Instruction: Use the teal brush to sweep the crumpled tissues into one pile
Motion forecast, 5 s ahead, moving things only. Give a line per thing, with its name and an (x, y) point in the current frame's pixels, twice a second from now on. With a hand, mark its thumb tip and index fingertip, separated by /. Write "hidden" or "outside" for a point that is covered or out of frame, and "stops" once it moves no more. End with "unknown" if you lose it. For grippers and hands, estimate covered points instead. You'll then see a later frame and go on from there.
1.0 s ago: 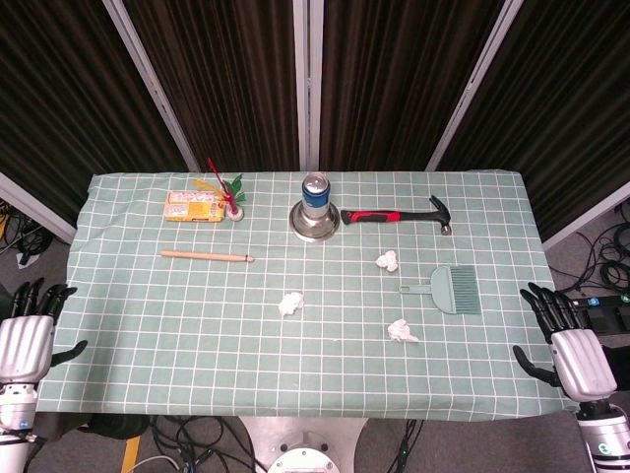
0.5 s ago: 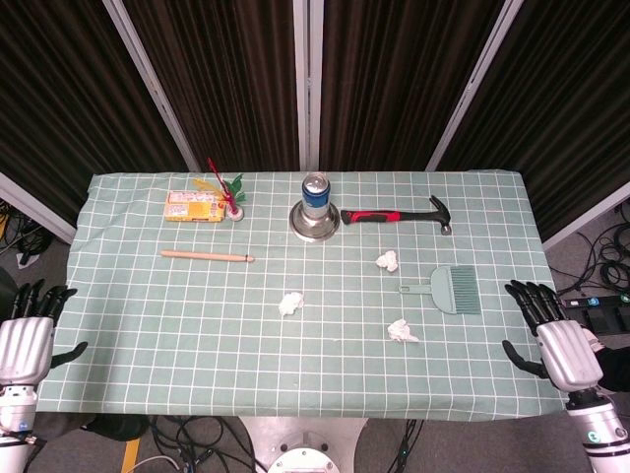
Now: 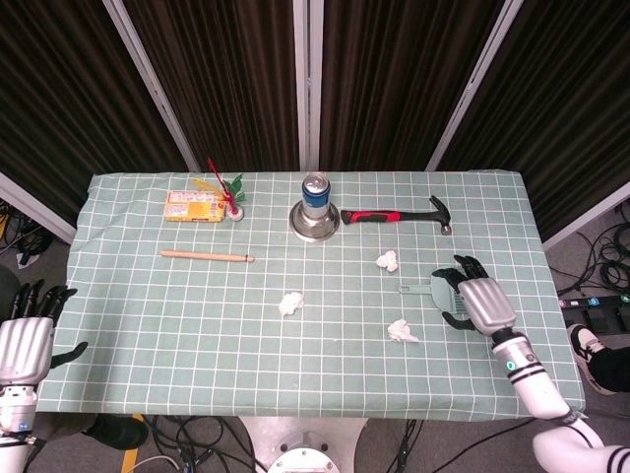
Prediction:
teal hand brush: (448, 290) (448, 290) (448, 290) (448, 290) (442, 276) (406, 257) (356, 271) (313, 285) (346, 286) (403, 299) (385, 316)
crumpled white tissue: (388, 260) (388, 260) (388, 260) (388, 260) (388, 260) (388, 260) hidden hidden (301, 299) stops
right robot hand: (443, 313)/(433, 273) (423, 296)/(416, 276) (418, 298)/(412, 281) (415, 296)/(411, 283) (412, 280)/(409, 267) (382, 258)/(377, 244) (333, 273)/(328, 260) (294, 289)/(288, 276) (327, 289)/(322, 275) (382, 298)/(379, 283) (366, 316)/(363, 302)

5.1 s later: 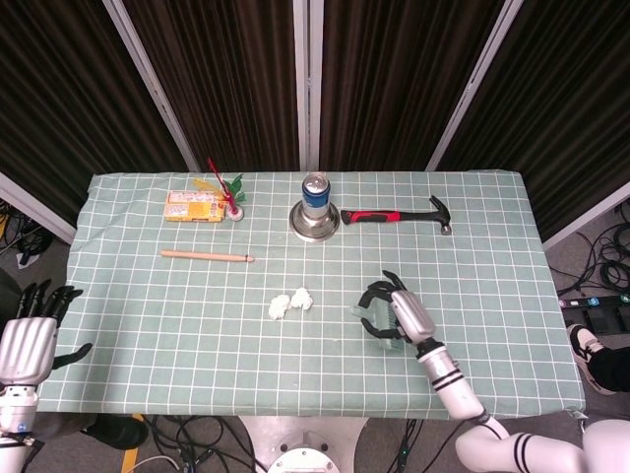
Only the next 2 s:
teal hand brush: (382, 319) (326, 308) (290, 299) (303, 287) (411, 283)
crumpled white tissue: (301, 299) (300, 298) hidden (288, 293) (288, 293)
right robot hand: (362, 319)/(359, 305) (304, 309)/(301, 295) (270, 302)/(267, 288) (282, 288)/(280, 274) (390, 288)/(385, 274)

